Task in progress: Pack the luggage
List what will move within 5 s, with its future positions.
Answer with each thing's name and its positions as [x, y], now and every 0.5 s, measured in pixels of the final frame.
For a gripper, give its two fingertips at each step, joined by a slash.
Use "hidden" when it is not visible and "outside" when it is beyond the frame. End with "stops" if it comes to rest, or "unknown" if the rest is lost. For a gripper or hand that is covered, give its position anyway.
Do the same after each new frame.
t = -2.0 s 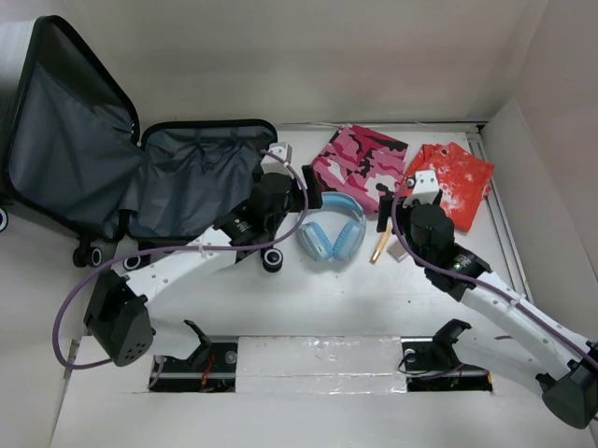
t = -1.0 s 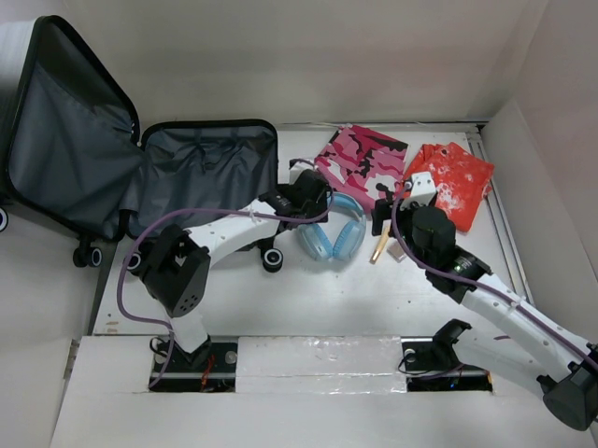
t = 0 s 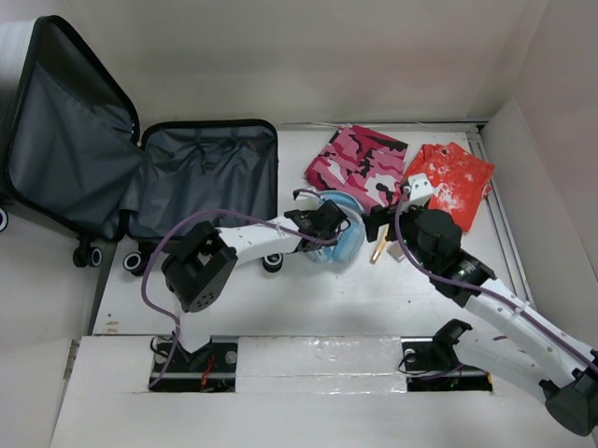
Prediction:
light blue headphones: [332, 227] [311, 207] [253, 147] [230, 169] [225, 186] stops
robot's left gripper: [295, 244]/[324, 240] [300, 244]/[313, 242] [245, 159]/[257, 150] [200, 194]/[215, 178] [218, 188]/[241, 169] [353, 241]/[368, 245] [378, 242]/[390, 247] [375, 249]/[378, 251] [333, 224]/[337, 225] [214, 219]/[217, 215] [216, 214]/[236, 195]
robot's right gripper: [363, 212]/[396, 202] [365, 211]/[397, 201] [367, 212]/[399, 202] [363, 215]/[395, 204] [371, 212]/[397, 205] [422, 196]/[435, 196] [415, 203]/[430, 204] [415, 203]/[432, 204] [408, 203]/[426, 203] [391, 210]/[408, 208] [380, 214]/[408, 210]

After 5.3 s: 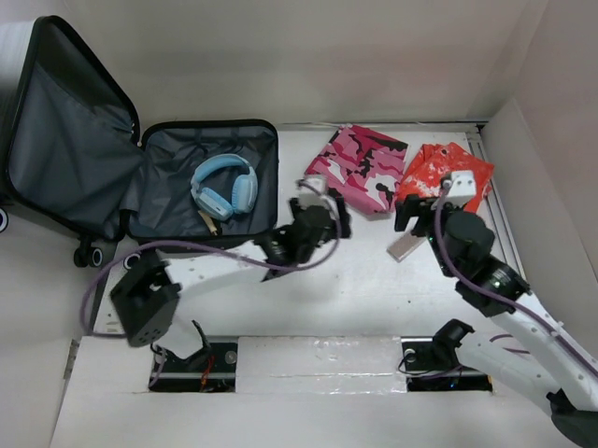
eyeshadow palette: [407, 243] hidden hidden hidden hidden hidden hidden [172, 200] stops
robot's left gripper: [320, 215]/[349, 216] [401, 235]/[425, 252] [393, 236]/[414, 253] [396, 241]/[408, 251] [354, 222]/[370, 227] [199, 183]/[210, 171] [175, 201]/[189, 180] [282, 174]/[305, 161] [334, 209]/[354, 196] [339, 199]/[352, 185] [344, 192]/[346, 190]
robot's right gripper: [398, 199]/[431, 197] [415, 181]/[450, 179] [409, 182]/[444, 179] [407, 184]/[442, 179] [409, 184]/[444, 180] [383, 202]/[414, 193] [376, 209]/[406, 199] [377, 209]/[406, 201] [385, 204]/[415, 196] stops

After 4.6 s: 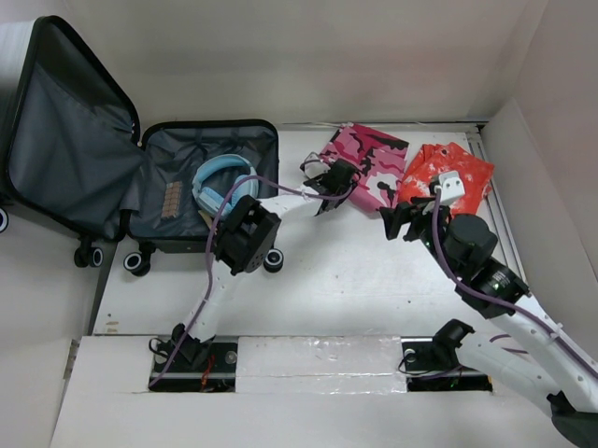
pink camouflage garment: [362, 167] [363, 166] [329, 166] [262, 177] [216, 184] stops
red and white garment: [445, 184] [445, 184] [445, 184] [445, 184] [445, 184] [445, 184] [444, 184] [437, 186] [431, 187] [400, 185] [381, 183]
robot's left gripper: [342, 195]/[351, 185] [344, 190]/[346, 189] [289, 133]/[291, 133] [213, 150]/[216, 149] [159, 185]/[160, 184] [191, 149]/[216, 133] [376, 195]/[397, 193] [391, 198]/[408, 197] [394, 198]/[397, 198] [309, 170]/[326, 167] [336, 202]/[354, 197]
robot's right gripper: [382, 205]/[411, 197] [386, 205]/[416, 196] [384, 206]/[413, 196] [384, 207]/[413, 196] [383, 210]/[411, 198] [379, 210]/[409, 198] [418, 181]/[452, 173] [410, 187]/[444, 180] [402, 193]/[434, 183] [384, 195]/[415, 184] [381, 195]/[412, 184]

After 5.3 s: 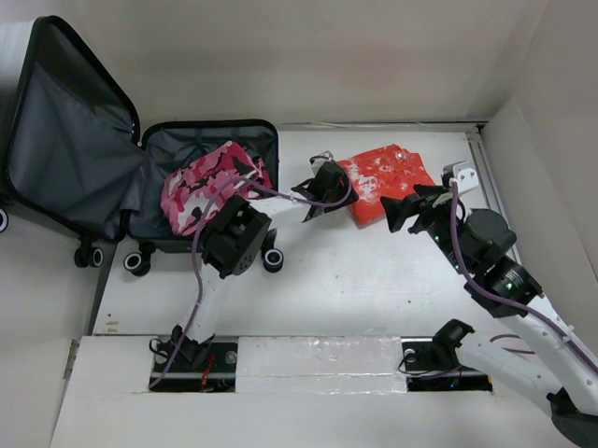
red and white garment: [381, 183] [391, 179] [350, 157] [228, 146] [208, 164] [204, 175] [198, 187] [196, 188] stops
robot's left gripper: [342, 203]/[357, 197] [358, 189]/[360, 188] [324, 140]/[327, 140] [181, 146]/[183, 144] [181, 178]/[183, 176] [191, 214]/[200, 203] [149, 201]/[158, 188] [75, 241]/[85, 211] [58, 215]/[70, 185] [100, 112]/[126, 86] [82, 220]/[105, 187]
robot's right gripper: [383, 194]/[414, 184] [385, 196]/[416, 186] [381, 202]/[411, 191] [383, 208]/[412, 195] [389, 210]/[418, 196] [389, 214]/[417, 198] [388, 216]/[416, 200] [358, 232]/[373, 217] [354, 239]/[370, 219] stops

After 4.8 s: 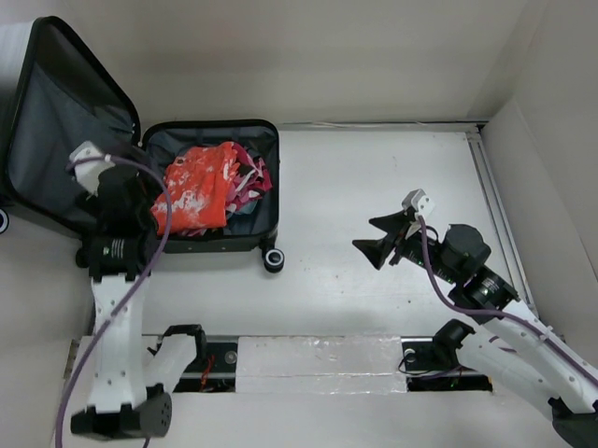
astronaut print suitcase: [137, 154] [137, 154] [137, 154] [137, 155] [151, 152] [197, 165] [216, 171] stops
robot's left gripper: [117, 199]/[144, 175] [72, 234]/[92, 201] [57, 222]/[75, 192] [40, 229]/[48, 210] [101, 175]/[104, 173] [226, 171]/[253, 178] [240, 145]/[265, 151] [126, 143]/[144, 124] [124, 155]/[139, 137] [89, 151]/[107, 124] [110, 181]/[122, 166]
robot's right gripper: [352, 239]/[368, 220] [355, 239]/[371, 220] [356, 239]/[373, 219] [354, 237]/[371, 218] [351, 238]/[368, 219] [343, 234]/[361, 217] [340, 202]/[343, 200] [315, 160]/[315, 160] [291, 178]/[291, 178] [290, 202]/[290, 202] [302, 159]/[302, 159]

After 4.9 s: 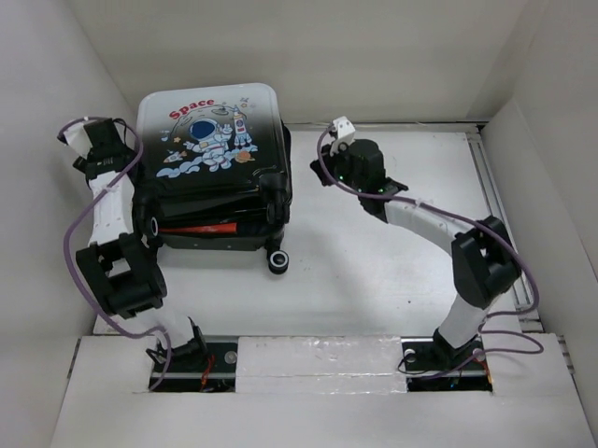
red and white garment: [198, 191] [200, 191] [210, 192] [220, 192] [232, 197] [245, 204] [306, 216] hidden hidden hidden hidden
astronaut print suitcase: [214, 172] [218, 173] [228, 174] [239, 175] [253, 179] [268, 183] [309, 196] [315, 208] stops
robot's left gripper: [109, 175]/[122, 159] [124, 174]/[132, 161] [262, 169]/[272, 161] [194, 145]/[205, 131] [147, 163]/[154, 156] [185, 193]/[190, 187] [234, 220]/[241, 215] [240, 253]/[248, 248] [229, 231]/[237, 226] [213, 122]/[223, 112] [213, 159]/[221, 150]
robot's right gripper: [310, 165]/[310, 165] [292, 175]/[292, 175] [336, 181]/[336, 181] [355, 186]/[355, 186] [341, 181]/[341, 181] [347, 170]/[348, 169] [371, 151]/[372, 150] [330, 126]/[343, 121] [414, 111]/[415, 110] [412, 223]/[412, 223] [389, 240]/[389, 240]

